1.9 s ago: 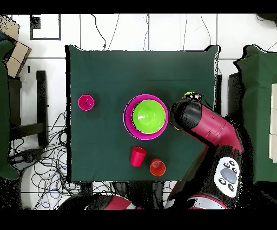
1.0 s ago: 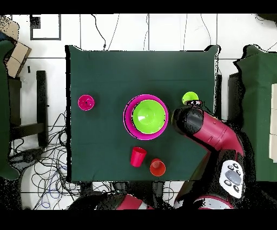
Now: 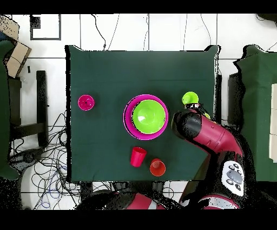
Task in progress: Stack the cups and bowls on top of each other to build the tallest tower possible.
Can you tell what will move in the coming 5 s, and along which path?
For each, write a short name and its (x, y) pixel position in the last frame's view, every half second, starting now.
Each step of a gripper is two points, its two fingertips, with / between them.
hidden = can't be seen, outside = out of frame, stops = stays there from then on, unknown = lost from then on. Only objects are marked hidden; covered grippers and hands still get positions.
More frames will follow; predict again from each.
gripper: (198, 108)/(199, 117) (201, 107)/(202, 115) (203, 108)/(204, 117) (202, 109)/(203, 118) (203, 109)/(204, 118) (202, 111)/(203, 119) stops

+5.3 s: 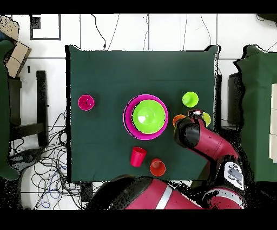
yellow cup: (202, 120) (202, 120) (203, 121) (203, 121) (203, 122) (202, 124) (201, 124) (200, 126) (199, 127) (198, 126) (199, 124)
gripper: (201, 113)/(202, 121) (200, 114)/(202, 122) (201, 114)/(202, 122) (201, 115)/(203, 123) (201, 115)/(203, 123) (199, 116)/(201, 124) (198, 117)/(199, 125) (198, 121)/(198, 121) (199, 121)/(199, 121) (199, 120)/(199, 120) (201, 117)/(201, 117)

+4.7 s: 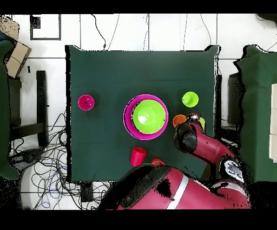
gripper: (200, 119)/(200, 119) (202, 116)/(202, 116) (202, 116)/(202, 116) (202, 117)/(202, 117) (198, 117)/(198, 117) (193, 117)/(193, 117) (190, 119)/(190, 119) (191, 117)/(191, 117) (192, 111)/(192, 111) (189, 107)/(189, 107) (188, 104)/(188, 104)

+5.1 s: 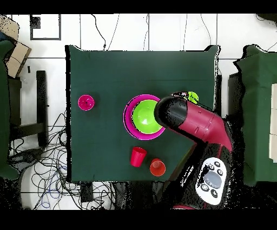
yellow cup: hidden hidden hidden hidden hidden hidden hidden (161, 114) (159, 113) (158, 115) (157, 119)
gripper: (187, 104)/(187, 104) (182, 101)/(182, 101) (178, 102)/(178, 102) (173, 103)/(173, 103) (171, 104)/(171, 104) (170, 105)/(170, 105) (168, 106)/(168, 106) (166, 106)/(166, 106) (162, 105)/(162, 105) (161, 106)/(161, 106) (160, 112)/(160, 112)

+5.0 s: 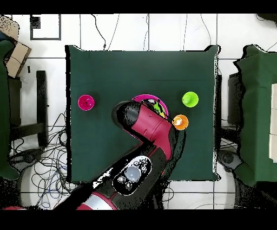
yellow cup: (157, 119) (159, 125) (159, 128) (158, 124) (157, 120) (156, 119) (155, 117) (154, 116) (154, 116) (154, 115) (153, 113)
gripper: (160, 112)/(160, 112) (161, 119)/(161, 119) (161, 122)/(161, 122) (160, 119)/(160, 119) (160, 112)/(160, 112) (157, 111)/(157, 111) (156, 109)/(156, 109) (155, 108)/(155, 108) (155, 107)/(155, 107) stops

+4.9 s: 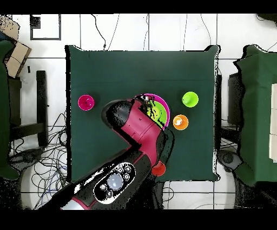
yellow cup: (153, 114) (152, 112) (150, 112) (148, 112) (148, 112) (148, 112) (148, 114) (148, 115) (148, 116) (148, 117) (148, 118)
gripper: (155, 106)/(155, 106) (154, 104)/(154, 104) (153, 104)/(153, 104) (150, 104)/(150, 104) (150, 104)/(150, 104) (150, 104)/(150, 104) (150, 106)/(150, 106) (151, 109)/(151, 109) (150, 110)/(150, 110) (150, 111)/(150, 111) (151, 114)/(151, 114)

